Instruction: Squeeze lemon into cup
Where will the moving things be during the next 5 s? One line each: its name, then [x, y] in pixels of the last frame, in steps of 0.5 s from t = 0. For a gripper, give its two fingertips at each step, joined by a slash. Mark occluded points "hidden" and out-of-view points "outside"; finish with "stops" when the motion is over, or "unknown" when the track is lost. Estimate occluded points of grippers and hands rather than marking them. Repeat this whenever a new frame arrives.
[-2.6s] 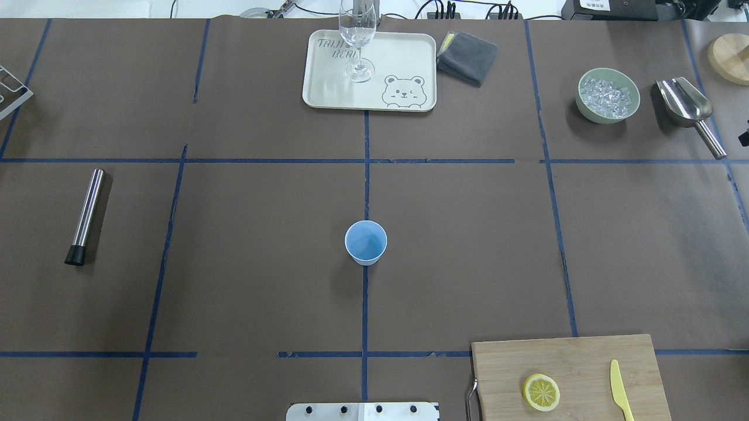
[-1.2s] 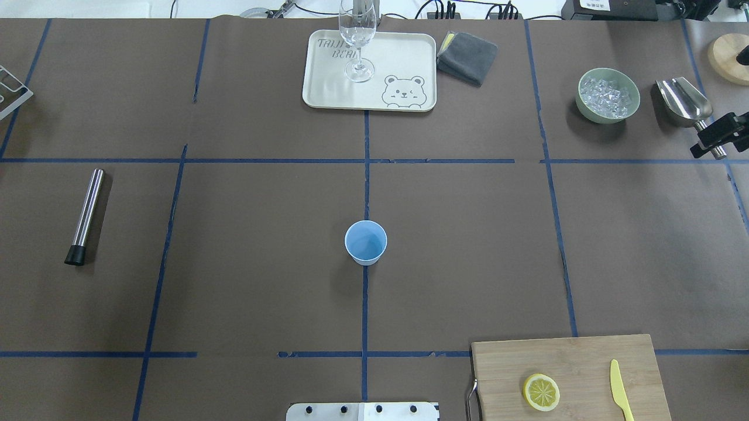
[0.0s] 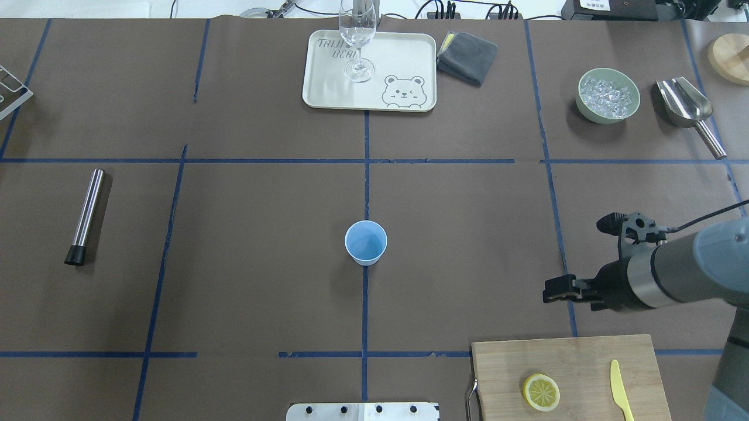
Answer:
lemon slice: [542, 392] [542, 392] [542, 392] [542, 392] [542, 392] [542, 392] [542, 392] [542, 392] [542, 392] [545, 385] [548, 377]
robot's right gripper: [545, 298]/[590, 305] [523, 361]/[570, 370] [522, 390]/[570, 398] [526, 394]/[574, 401] [526, 399]/[573, 406] [525, 400]/[572, 406] [524, 399]/[572, 405] [526, 403]/[574, 409] [525, 404]/[571, 409] [527, 401]/[564, 405] [529, 390]/[566, 395]

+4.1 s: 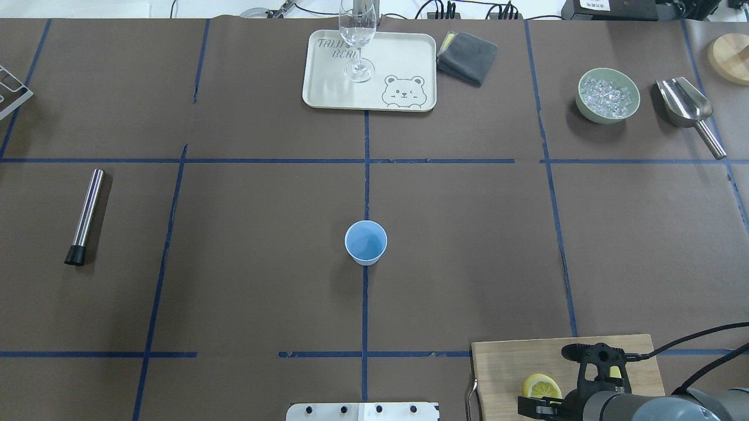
lemon slice: [542, 392] [545, 383] [548, 376] [548, 372] [548, 369] [547, 360] [544, 341] [494, 311] [410, 252] hidden hidden
lemon slice: [540, 391] [541, 383] [542, 377] [542, 374] [542, 371] [540, 368] [535, 365] [534, 364] hidden hidden [534, 364]
robot's right gripper: [525, 404]/[570, 409] [527, 399]/[564, 403] [529, 387]/[568, 393] [529, 385]/[569, 390] [532, 381]/[563, 386] [534, 369]/[556, 373] [533, 353]/[549, 357] [478, 323]/[494, 327] [389, 261]/[404, 267] [363, 242]/[380, 250] [360, 244]/[379, 251]

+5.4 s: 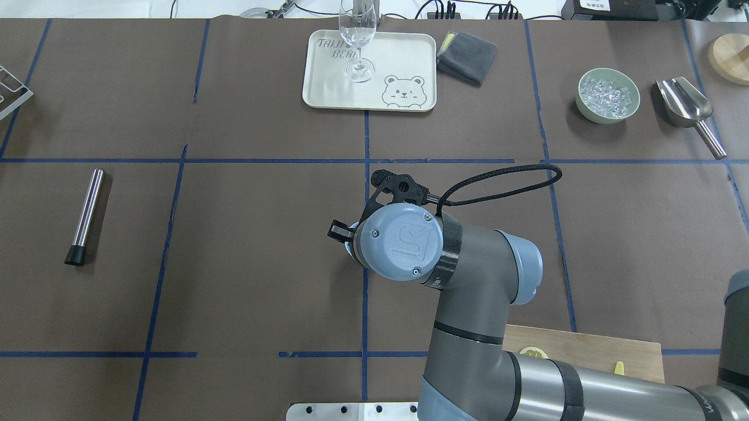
steel muddler with black tip: [85, 218] [85, 218] [85, 218] [85, 218] [85, 218] [85, 218] [85, 218] [85, 218] [85, 218] [139, 200] [210, 177]
robot's left gripper: outside outside outside outside [3, 161]/[45, 165] [43, 173]/[85, 178] [60, 188]/[98, 193] [70, 196]/[104, 201] [77, 200]/[104, 204] [93, 197]/[105, 199] [150, 151]/[162, 154]
robot's right gripper: [355, 242]/[373, 249] [352, 239]/[376, 248] [348, 231]/[385, 245] [386, 199]/[432, 216] [476, 183]/[523, 196] [497, 185]/[545, 196] stops

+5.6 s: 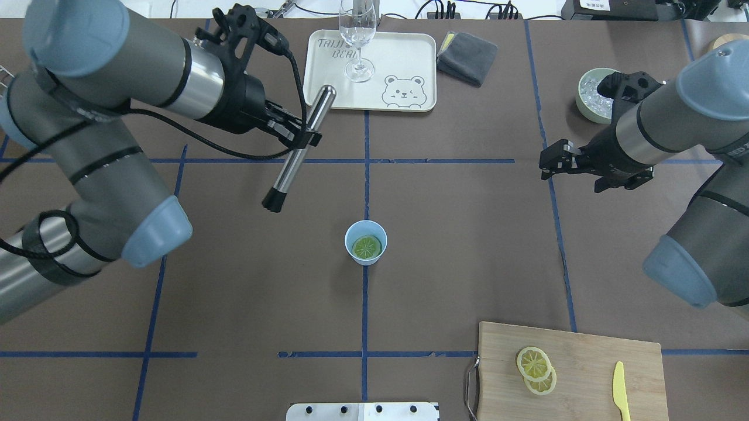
steel muddler with black tip: [300, 149] [368, 158] [376, 163] [369, 174] [372, 198] [372, 213] [371, 217] stops
robot's left gripper: [305, 131]/[315, 140] [377, 141]/[389, 152] [377, 149]/[389, 160] [366, 157]/[379, 168] [369, 177]/[381, 188] [372, 195]/[384, 206] [371, 200]/[383, 210] [370, 207]/[381, 218] [369, 211]/[380, 222] stops
robot's right gripper: [545, 176]/[594, 187] [592, 170]/[642, 180] [602, 168]/[651, 178] stops

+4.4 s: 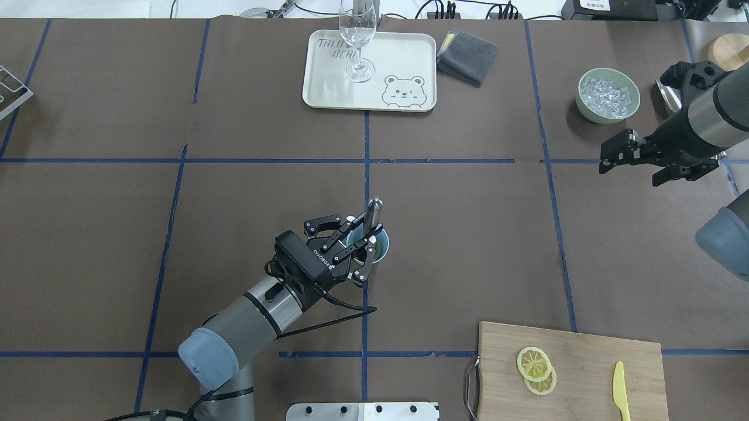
steel muddler with black tip: [371, 227] [373, 226] [361, 189] [348, 147] [309, 113] [230, 112] [138, 161] [88, 189] [86, 208] [93, 226] [94, 233]
robot's left gripper: [369, 215]/[380, 225] [372, 215]/[383, 225] [378, 187]/[390, 199] [363, 131]/[377, 143] [310, 101]/[323, 110] [229, 82]/[240, 91] [140, 144]/[151, 148] [84, 173]/[97, 173] [76, 188]/[89, 188] [95, 214]/[108, 215] [94, 218]/[107, 219]

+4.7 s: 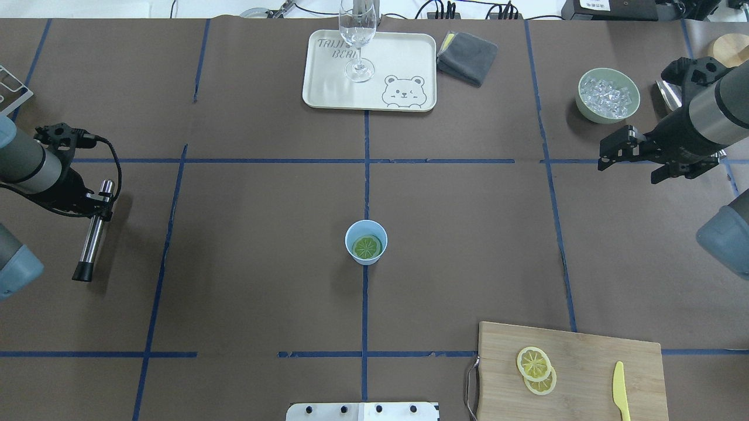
robot's left gripper: [96, 216]/[108, 217] [94, 219]/[107, 221] [92, 221]/[105, 222] [90, 222]/[103, 223] [77, 219]/[109, 222] [40, 192]/[83, 198] outside outside outside outside outside
robot's right gripper: [600, 167]/[649, 179] [601, 168]/[651, 180] [602, 168]/[651, 180] [602, 168]/[651, 180] [601, 168]/[651, 180] [613, 162]/[663, 174] [682, 143]/[730, 151] outside outside stops

